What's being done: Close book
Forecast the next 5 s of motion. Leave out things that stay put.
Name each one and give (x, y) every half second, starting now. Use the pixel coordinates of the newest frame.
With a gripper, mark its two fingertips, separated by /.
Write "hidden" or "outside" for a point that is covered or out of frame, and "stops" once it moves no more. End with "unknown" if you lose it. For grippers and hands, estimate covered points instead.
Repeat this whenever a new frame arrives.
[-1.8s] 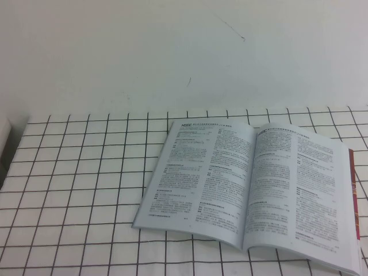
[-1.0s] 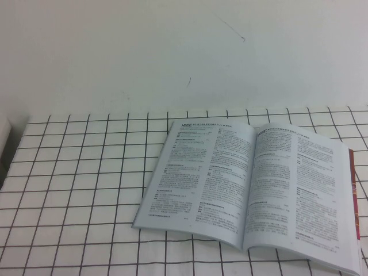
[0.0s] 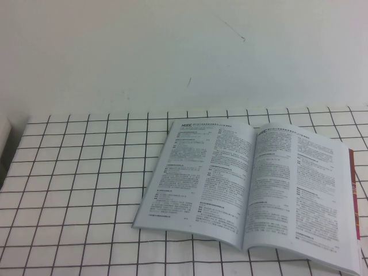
white paperback book: (251, 189) (251, 189) (251, 189) (251, 189) (251, 189) (251, 189) (251, 189) (251, 189) (252, 189) (260, 188) (269, 187)
left gripper: outside outside outside outside outside outside (51, 186)/(60, 210) (102, 165)/(106, 180) (147, 148)/(146, 155) (167, 153)/(165, 162) (186, 160)/(184, 171)

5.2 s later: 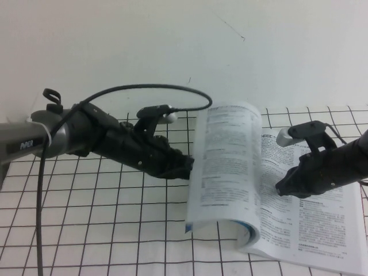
white paperback book: (273, 187) (290, 184) (304, 194) (304, 197) (305, 200) stops
left gripper: (194, 162)/(191, 174) (245, 124)/(245, 131) (249, 103)/(249, 112) (180, 117)/(182, 142) (111, 131)/(116, 173) (62, 174)/(69, 243) (57, 193)/(61, 275) (40, 210)/(38, 275) (10, 243)/(6, 275) (9, 265)/(3, 275) (6, 274)/(0, 275)
right gripper: (276, 186)/(280, 194) (283, 189)/(287, 198) (348, 181)/(356, 190) outside outside outside outside outside outside outside outside

